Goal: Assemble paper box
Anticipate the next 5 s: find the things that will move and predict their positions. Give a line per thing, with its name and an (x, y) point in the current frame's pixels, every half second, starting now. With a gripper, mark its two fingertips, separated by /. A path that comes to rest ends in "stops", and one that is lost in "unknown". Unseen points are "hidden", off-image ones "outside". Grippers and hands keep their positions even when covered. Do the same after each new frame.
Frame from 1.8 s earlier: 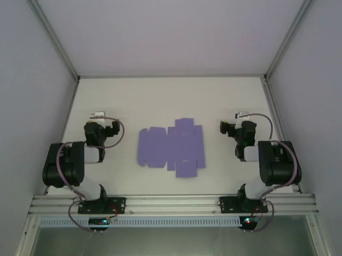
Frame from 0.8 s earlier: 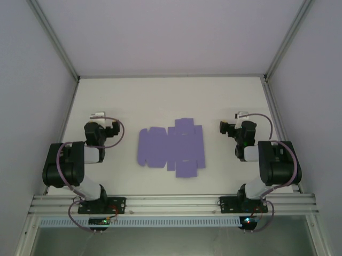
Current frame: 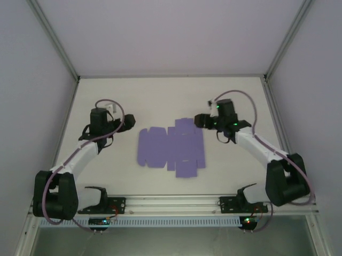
purple paper box: (173, 148) (173, 148) (172, 146) (174, 123) (175, 110) (174, 112) (174, 116) (173, 131) (170, 139) stops
robot's left gripper: (117, 120)/(132, 116) (133, 140)/(146, 136) (150, 141)/(152, 140) (153, 121)/(153, 121) (150, 108)/(150, 108) (150, 112)/(150, 112) (137, 119)/(147, 116) (132, 131)/(145, 127) (151, 113)/(160, 110) (154, 109)/(162, 106) (159, 114)/(163, 114)
robot's right gripper: (195, 118)/(206, 118) (185, 142)/(191, 142) (184, 140)/(190, 140) (198, 120)/(208, 121) (206, 119)/(214, 119) (205, 118)/(207, 118) (203, 118)/(203, 118) (198, 123)/(198, 123) (187, 120)/(187, 120) stops

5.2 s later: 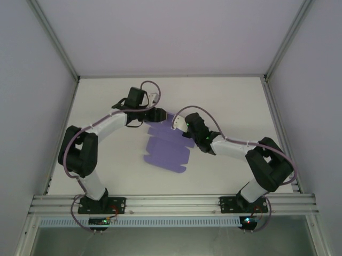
robot's left gripper: (161, 115)/(168, 115) (163, 114)/(174, 114) (155, 116)/(169, 118) (126, 124)/(141, 121) (137, 126)/(150, 123) (146, 126)/(156, 125) (150, 126)/(159, 127) (141, 121)/(154, 124) (148, 121)/(153, 122) (151, 121)/(151, 121) (160, 126)/(160, 126)

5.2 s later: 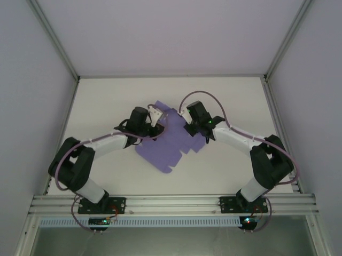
purple paper box: (169, 136) (168, 135) (173, 132) (173, 127) (173, 128) (174, 128) (175, 128) (179, 128) stops
robot's left gripper: (164, 126)/(165, 126) (166, 127)/(174, 132) (142, 109)/(157, 114) (118, 110)/(135, 107) (119, 115)/(135, 111) (123, 110)/(139, 106) (138, 115)/(149, 115) (147, 120)/(158, 122) (156, 116)/(166, 117) (136, 120)/(149, 120) (154, 127)/(159, 126)
robot's right gripper: (189, 120)/(189, 120) (187, 120)/(187, 120) (187, 113)/(187, 113) (178, 105)/(178, 105) (178, 110)/(178, 110) (180, 112)/(180, 112) (181, 112)/(181, 112) (182, 111)/(182, 111) (185, 110)/(185, 110) stops

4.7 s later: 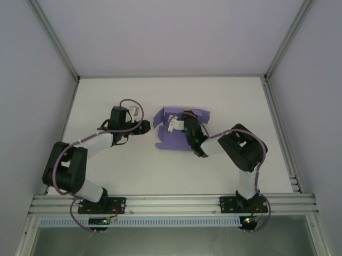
purple paper box: (180, 127) (180, 128) (181, 128) (181, 128) (182, 129) (182, 130) (182, 131) (181, 132) (180, 133) (178, 132) (174, 132)
robot's left gripper: (141, 124)/(150, 124) (160, 125)/(164, 125) (160, 133)/(163, 133) (152, 126)/(161, 126) (149, 120)/(156, 120) (161, 118)/(168, 120) (160, 120)/(167, 122) (162, 119)/(169, 122) (161, 121)/(169, 125) (163, 116)/(169, 118) (165, 114)/(165, 114)
robot's right gripper: (186, 109)/(186, 109) (186, 109)/(186, 109) (188, 109)/(188, 109) (189, 110)/(189, 110) (189, 110)/(189, 110) (188, 110)/(188, 110) (187, 113)/(187, 113) (188, 113)/(188, 113) (186, 114)/(186, 114) (185, 114)/(185, 114) (183, 119)/(185, 112)

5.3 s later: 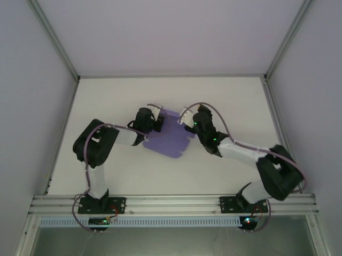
purple paper box: (172, 132) (172, 137) (173, 139) (170, 140) (174, 139) (172, 137) (168, 134) stops
robot's left gripper: (163, 116)/(163, 116) (167, 120)/(167, 120) (169, 121)/(170, 121) (165, 124)/(168, 126) (165, 120)/(168, 122) (169, 118)/(170, 118) (161, 117)/(162, 117) (163, 118)/(163, 118) (161, 117)/(162, 117) (161, 116)/(161, 116) (155, 117)/(156, 117)
robot's right gripper: (189, 118)/(198, 106) (183, 116)/(195, 106) (171, 115)/(182, 108) (168, 117)/(177, 111) (170, 117)/(179, 111) (174, 115)/(184, 110) (190, 129)/(199, 123) (191, 129)/(192, 128) (195, 126)/(195, 126) (196, 126)/(196, 126) (192, 127)/(204, 123)

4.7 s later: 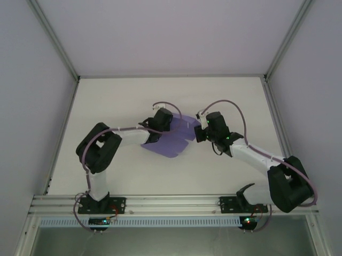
robot's left gripper: (161, 117)/(162, 117) (152, 117)/(153, 117) (151, 118)/(151, 118) (153, 118)/(153, 118) (154, 116)/(154, 116) (152, 115)/(153, 115) (155, 115)/(156, 115) stops
robot's right gripper: (196, 126)/(196, 126) (191, 123)/(208, 118) (187, 113)/(205, 110) (179, 115)/(196, 112) (178, 114)/(195, 112) (196, 135)/(214, 134) (193, 131)/(210, 131) (183, 125)/(200, 123) (184, 123)/(201, 122) (198, 122)/(217, 119) (203, 124)/(214, 121)

